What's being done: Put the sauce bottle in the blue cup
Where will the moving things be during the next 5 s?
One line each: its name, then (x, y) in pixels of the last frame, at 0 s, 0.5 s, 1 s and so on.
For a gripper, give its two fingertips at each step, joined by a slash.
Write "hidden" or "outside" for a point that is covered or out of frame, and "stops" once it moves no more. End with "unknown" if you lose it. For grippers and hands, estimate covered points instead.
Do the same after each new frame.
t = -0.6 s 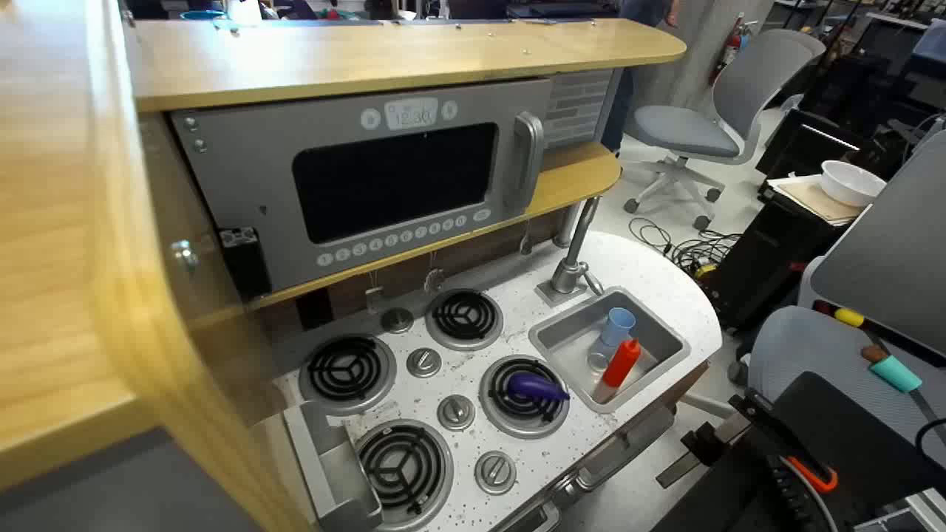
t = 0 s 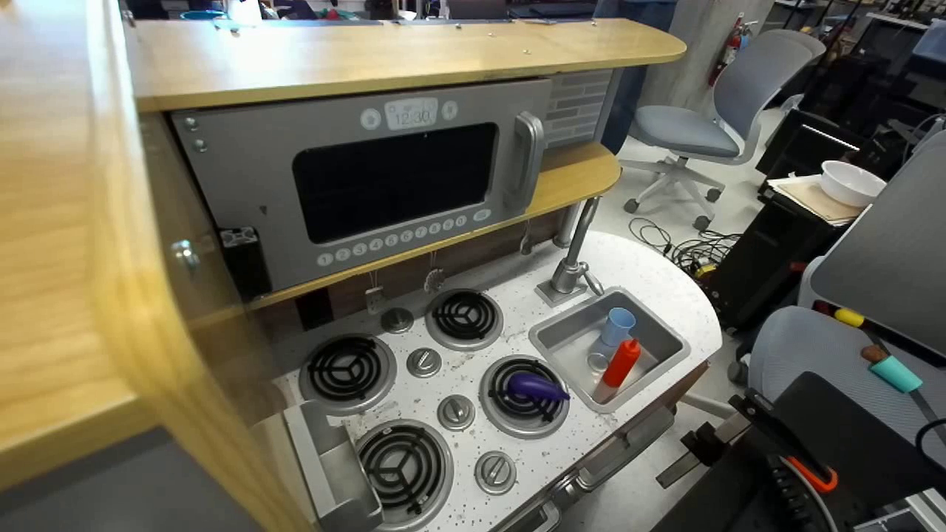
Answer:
gripper: outside outside outside (863, 288)/(834, 312) (743, 307)/(705, 330) (696, 317)/(656, 333) (661, 325)/(623, 340) (651, 332)/(613, 348) (649, 341)/(613, 359) (645, 344)/(611, 362) (634, 350)/(616, 360)

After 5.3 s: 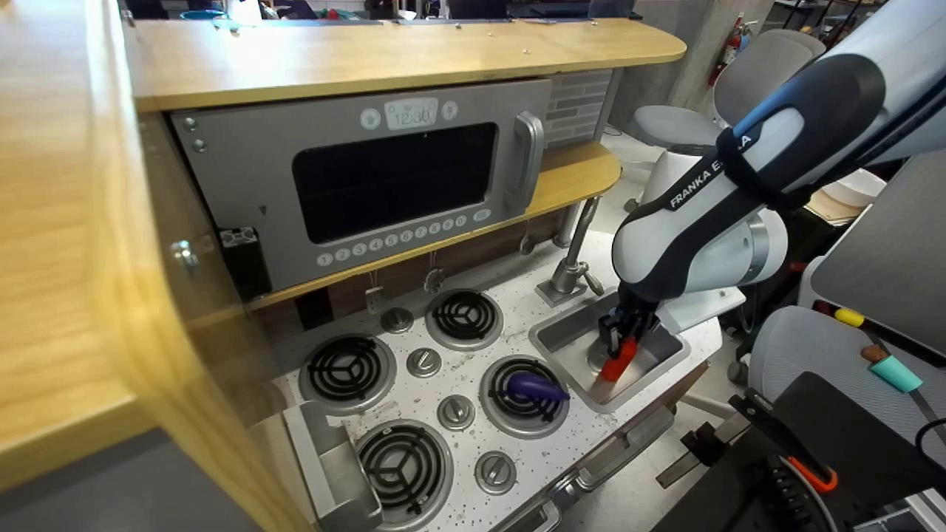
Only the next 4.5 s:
red sauce bottle: (619, 359) (615, 323) (618, 300) (633, 296) (644, 296) (640, 304) (637, 302) (627, 315) (625, 325) (625, 327)
gripper: (630, 348)/(615, 356) (618, 310)/(601, 313) (629, 289)/(611, 290) (650, 283)/(631, 282) (657, 292)/(637, 291) (654, 299)/(634, 298) (650, 295)/(630, 294) (646, 298)/(618, 297) (655, 291)/(608, 288) (665, 300)/(617, 299)

